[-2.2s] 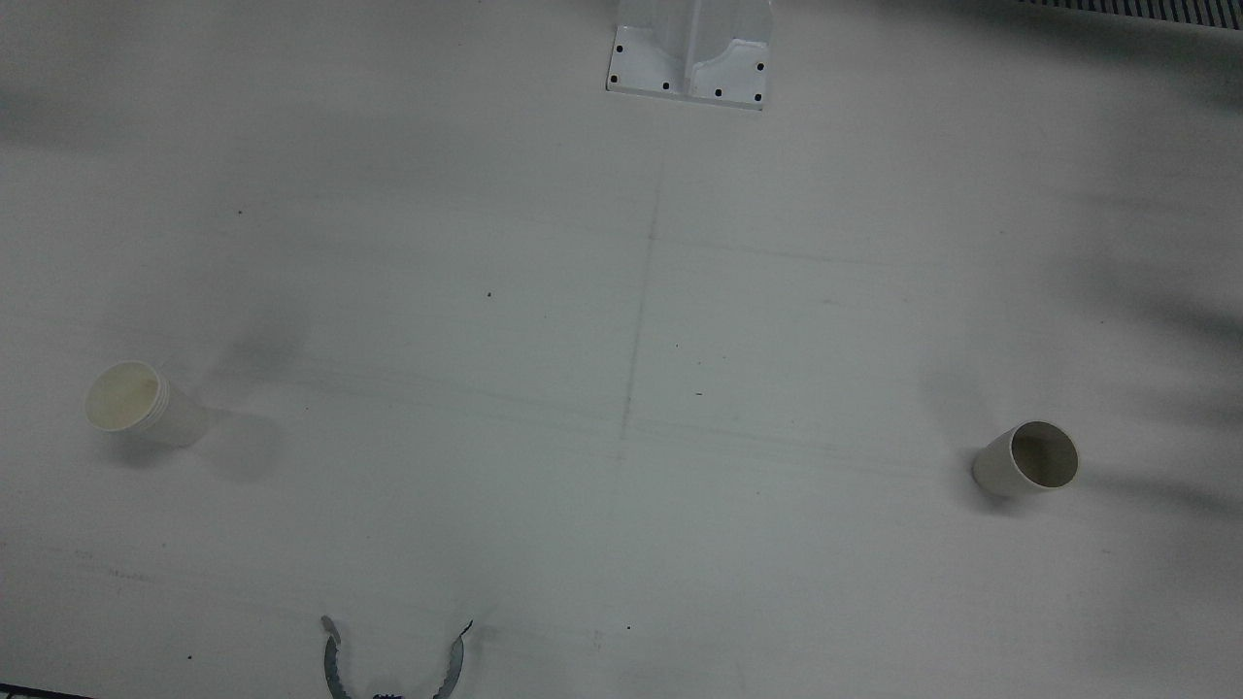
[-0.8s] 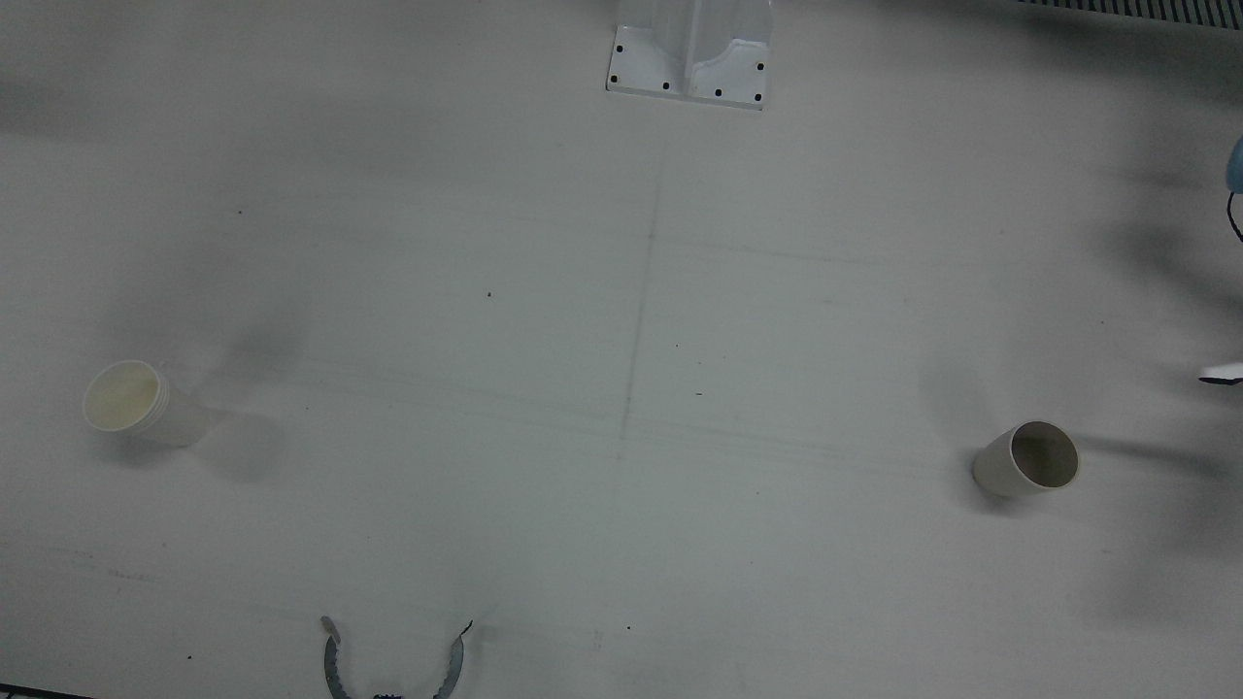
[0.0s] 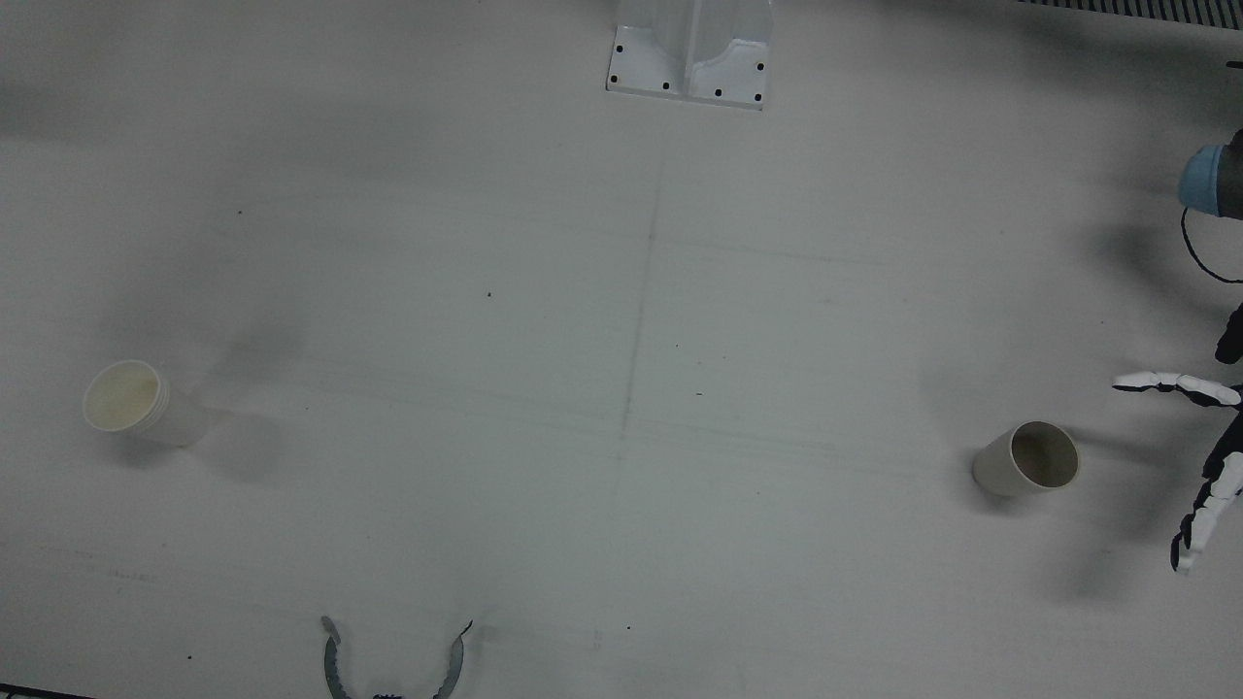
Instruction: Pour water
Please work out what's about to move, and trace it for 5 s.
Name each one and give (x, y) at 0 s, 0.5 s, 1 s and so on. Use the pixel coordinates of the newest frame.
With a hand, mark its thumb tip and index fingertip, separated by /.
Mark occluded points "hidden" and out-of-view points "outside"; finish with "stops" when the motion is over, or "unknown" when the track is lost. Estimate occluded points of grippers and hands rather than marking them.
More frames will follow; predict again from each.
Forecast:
right robot hand: (1115, 382)/(1181, 569) (1083, 385)/(1140, 567) (1052, 388)/(1099, 565) (1023, 391)/(1062, 564) (1018, 397)/(1056, 568) (1014, 403)/(1050, 572) (1009, 408)/(1044, 575) (1006, 409)/(1040, 576) (1002, 409)/(1036, 576) (1001, 412)/(1025, 563) (1005, 417)/(1002, 524)

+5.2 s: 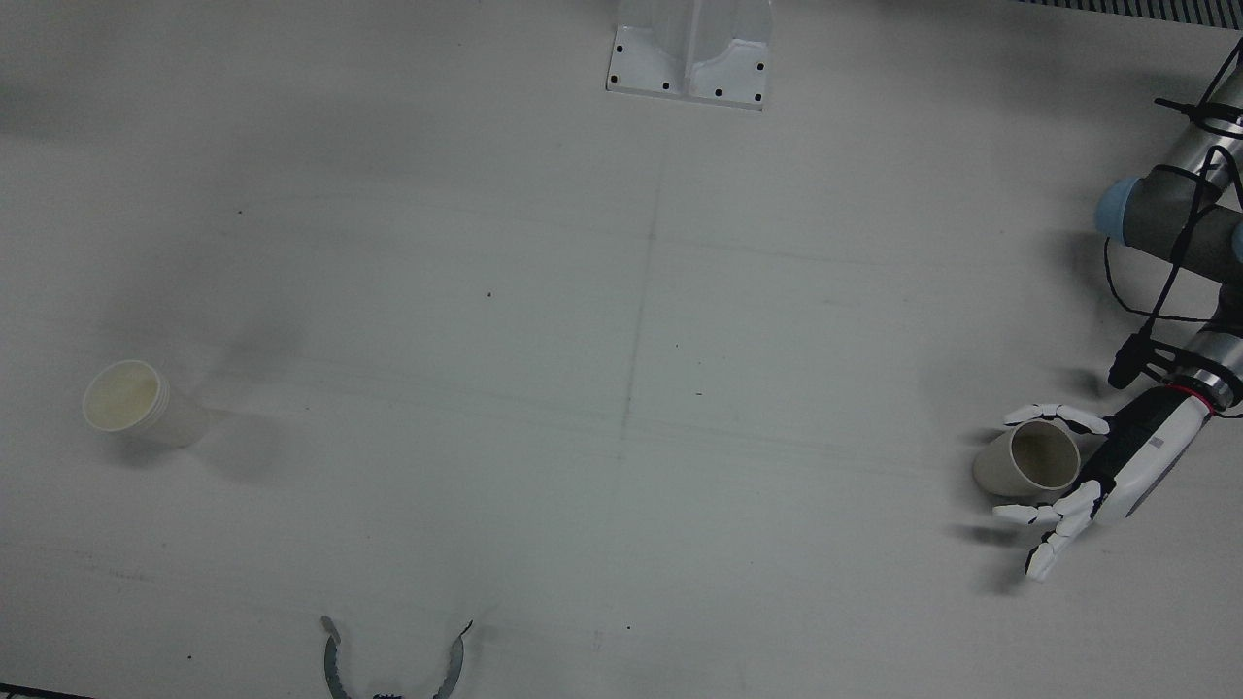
white paper cup: (1025, 460) (1022, 456) (1018, 453) (1016, 446) (1018, 435) (1019, 424) (1022, 418) (1026, 419) stops
right robot hand: (1006, 419)/(994, 511) (1002, 416)/(990, 495) (999, 414)/(986, 480) (996, 407)/(983, 466) (996, 394)/(985, 456) (996, 382)/(986, 446) (998, 376)/(988, 442) (1001, 378)/(993, 444) stops

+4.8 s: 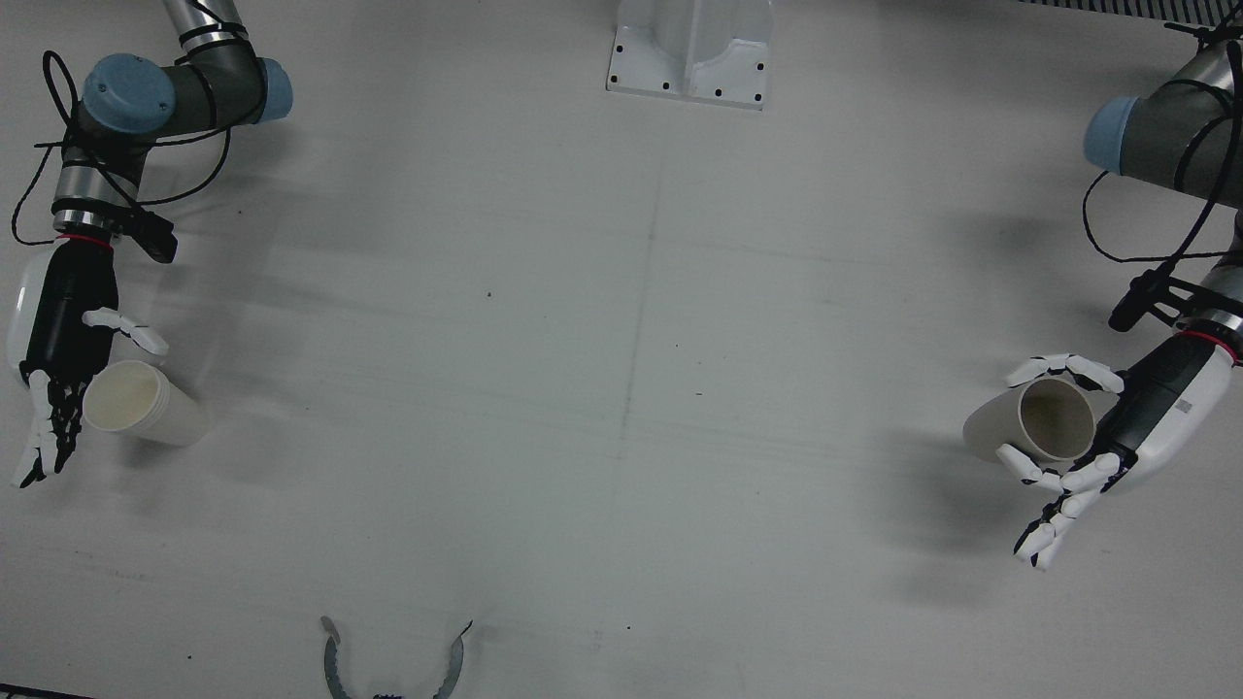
white paper cup: (1031, 421) (1033, 421) (1033, 421) (1033, 421) (1033, 421) (1033, 421) (1033, 421) (1029, 420) (1011, 417) (993, 413) (922, 392)
stack of white paper cups: (144, 404) (144, 404) (144, 404) (144, 404) (144, 404) (144, 403) (146, 401) (142, 399) (122, 394) (101, 390) (82, 386)
left robot hand: (165, 351)/(47, 472) (158, 349)/(37, 472) (148, 351)/(26, 472) (136, 358)/(13, 472) (156, 364)/(40, 477) (174, 370)/(72, 477) (183, 376)/(105, 471) (183, 380)/(126, 462) (163, 378)/(118, 445) (143, 376)/(110, 428) (122, 372)/(92, 419)
right robot hand: (1006, 381)/(1000, 449) (1007, 381)/(1002, 449) (1009, 381)/(1002, 449) (1010, 381)/(1002, 449) (1010, 381)/(1002, 449) (1010, 381)/(1002, 449) (1009, 382)/(1001, 450) (1004, 381)/(996, 449) (988, 375)/(978, 444) (973, 369)/(960, 439) (903, 346)/(885, 416)

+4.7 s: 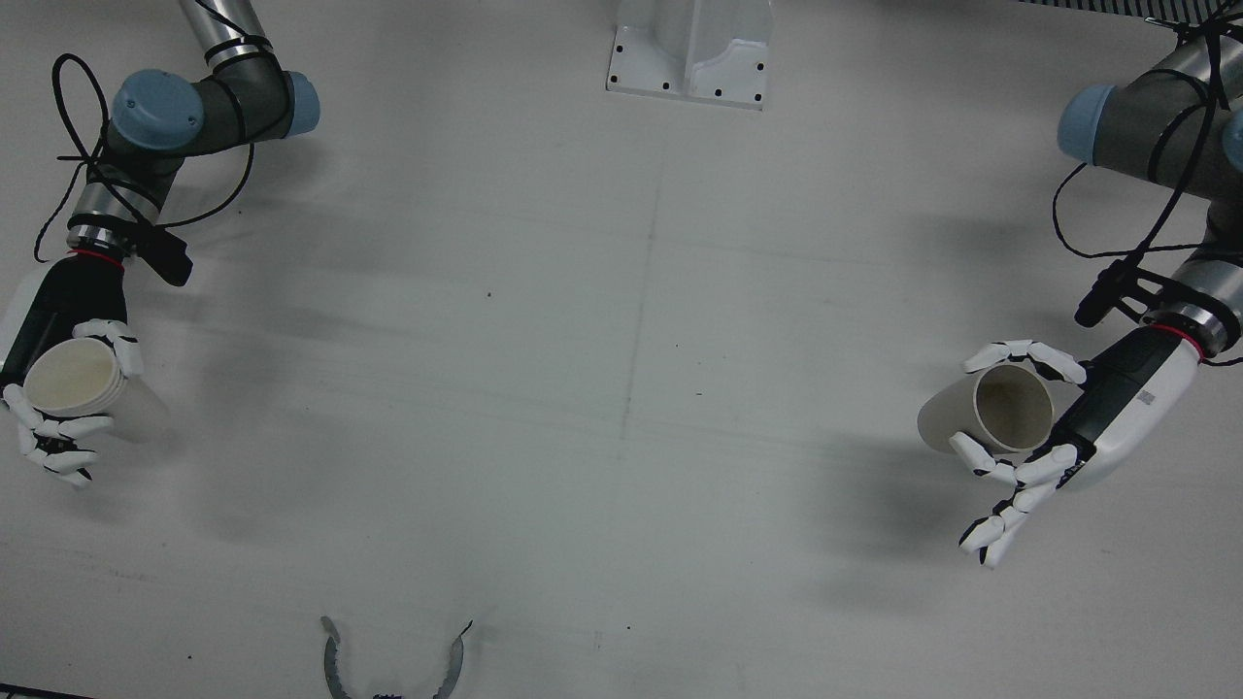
white paper cup: (987, 412) (883, 380) (774, 337) (656, 265) (565, 260) (554, 263) (550, 265) (543, 261) (559, 273) (582, 290) (604, 307)
stack of white paper cups: (93, 388) (75, 385) (61, 382) (57, 379) (62, 379) (146, 320) (247, 254) (375, 185) (354, 178) (292, 187) (231, 195)
left robot hand: (136, 375)/(107, 421) (114, 370)/(84, 418) (98, 365)/(67, 415) (94, 360)/(63, 412) (104, 357)/(73, 412) (215, 298)/(176, 355) (330, 233)/(290, 295) (429, 166)/(410, 244) (411, 169)/(385, 239) (362, 191)/(321, 247) (312, 213)/(257, 256)
right robot hand: (967, 367)/(954, 437) (864, 333)/(843, 403) (759, 289)/(728, 358) (647, 222)/(604, 286) (571, 219)/(518, 278) (563, 224)/(508, 281) (560, 226)/(503, 283) (555, 219)/(497, 279) (568, 228)/(512, 293) (587, 242)/(533, 313) (606, 255)/(553, 332)

